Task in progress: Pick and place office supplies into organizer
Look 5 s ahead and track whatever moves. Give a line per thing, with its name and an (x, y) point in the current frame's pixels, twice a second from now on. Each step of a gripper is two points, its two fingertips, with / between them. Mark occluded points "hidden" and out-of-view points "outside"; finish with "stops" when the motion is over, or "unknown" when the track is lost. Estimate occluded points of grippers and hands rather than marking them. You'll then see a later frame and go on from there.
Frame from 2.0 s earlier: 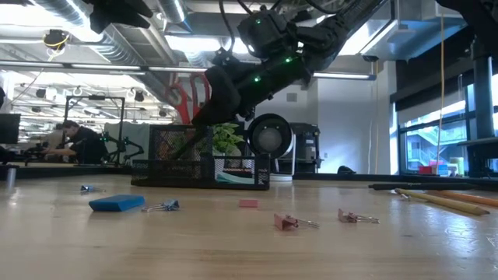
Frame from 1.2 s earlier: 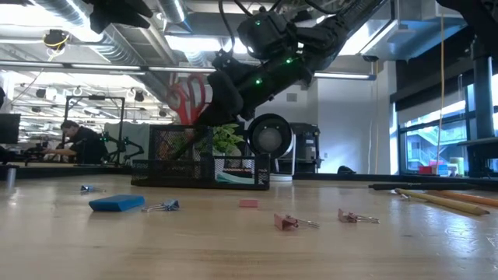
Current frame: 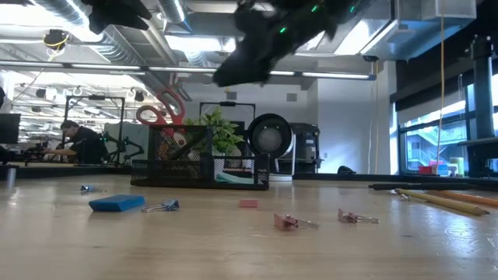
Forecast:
black pen: (423, 187) (423, 187) (423, 187) (423, 187) (423, 187) (421, 186) (399, 167) (303, 86) (228, 17) (188, 56) (170, 96)
robot's left gripper: (148, 27)/(151, 18) (149, 28)/(151, 19) (149, 26)/(150, 16) (148, 25)/(150, 15) (148, 25)/(150, 15) (148, 25)/(150, 15) (148, 25)/(150, 15) (148, 25)/(150, 15) (148, 24)/(149, 13) (143, 28)/(144, 18) (140, 32)/(141, 22)
robot's right gripper: (213, 81)/(217, 85) (326, 105)/(336, 112) (355, 156)/(365, 154) (369, 182)/(379, 182) (376, 195)/(383, 194) (378, 195)/(381, 194) (356, 178)/(358, 178) (264, 75)/(266, 80) outside (159, 40)/(162, 43) (159, 57)/(162, 59)

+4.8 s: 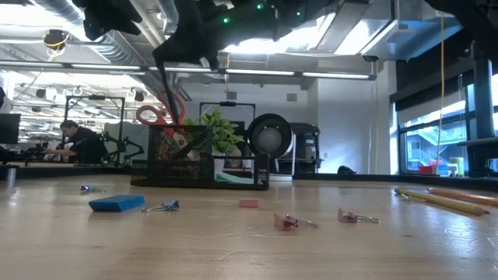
black pen: (169, 95) (172, 98) (178, 107) (186, 122) (189, 138) (185, 142) (178, 144) stops
robot's right gripper: (157, 54)/(160, 57) (162, 58)/(165, 61) (166, 64)/(169, 66) (171, 88)/(173, 89) (180, 116)/(183, 117) (180, 117)/(184, 119) (184, 97)/(191, 101) (317, 100)/(325, 98) (365, 130)/(378, 130) (371, 168)/(388, 169) (386, 169)/(404, 169)

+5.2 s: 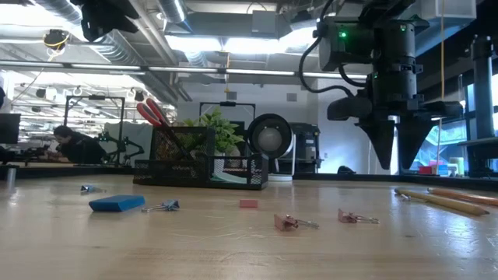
yellow pencil: (440, 201) (440, 201) (440, 201) (440, 201) (440, 201) (450, 200) (451, 199) (435, 180) (346, 119) (245, 75) (210, 86)
robot's right gripper: (385, 169)/(404, 169) (384, 170)/(404, 170) (386, 187)/(406, 185) (387, 204)/(408, 204) (387, 201)/(406, 201) (393, 201)/(399, 201) (394, 201)/(398, 201) (386, 181)/(389, 181) (285, 93)/(287, 95) (254, 26)/(255, 29) (202, 27)/(203, 29)

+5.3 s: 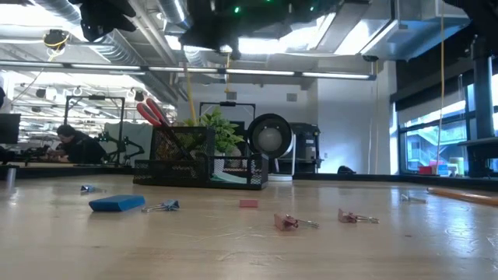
yellow pencil: (190, 93) (186, 122) (186, 135) (180, 133) stops
orange pencil: (468, 198) (468, 198) (468, 198) (468, 198) (468, 198) (468, 198) (468, 198) (468, 198) (468, 198) (468, 198) (459, 186)
robot's right gripper: (181, 40)/(182, 41) (171, 80)/(173, 81) (168, 98)/(169, 98) (169, 101)/(176, 105) (224, 81)/(233, 87) (301, 71)/(309, 74) (392, 131)/(407, 130) (415, 179)/(432, 178) (419, 192)/(437, 192) (419, 194)/(433, 195) (426, 195)/(429, 195)

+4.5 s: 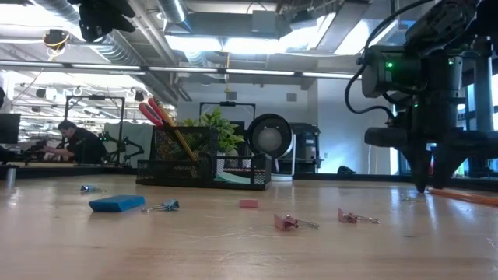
orange pencil: (468, 198) (459, 186) (449, 174) (320, 80) (238, 42) (207, 68) (200, 103) (199, 123) (197, 128) (185, 128) (184, 129)
robot's right gripper: (419, 194)/(433, 195) (426, 195)/(429, 195) (398, 177)/(400, 177) (282, 72)/(284, 73) outside (210, 19)/(211, 20) (196, 55)/(197, 56) (192, 81)/(193, 82) (192, 86)/(194, 87) (190, 85)/(196, 88) (190, 41)/(198, 50)

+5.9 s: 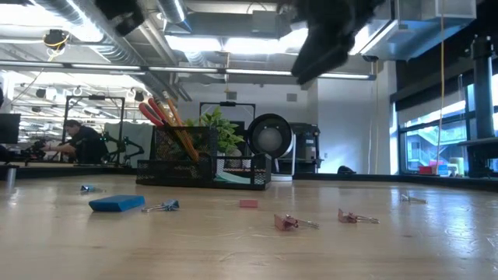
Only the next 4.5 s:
robot's left gripper: (140, 8)/outside (147, 51)/(135, 27) (185, 57)/(172, 20) (195, 71)/(180, 1) (170, 62)/outside (115, 132)/(139, 99) (112, 138)/(142, 123) (103, 180)/(133, 181) (103, 204)/(131, 211) (104, 206)/(132, 212)
robot's right gripper: (291, 76)/(297, 84) (315, 83)/(319, 93) (313, 81)/(317, 90) stops

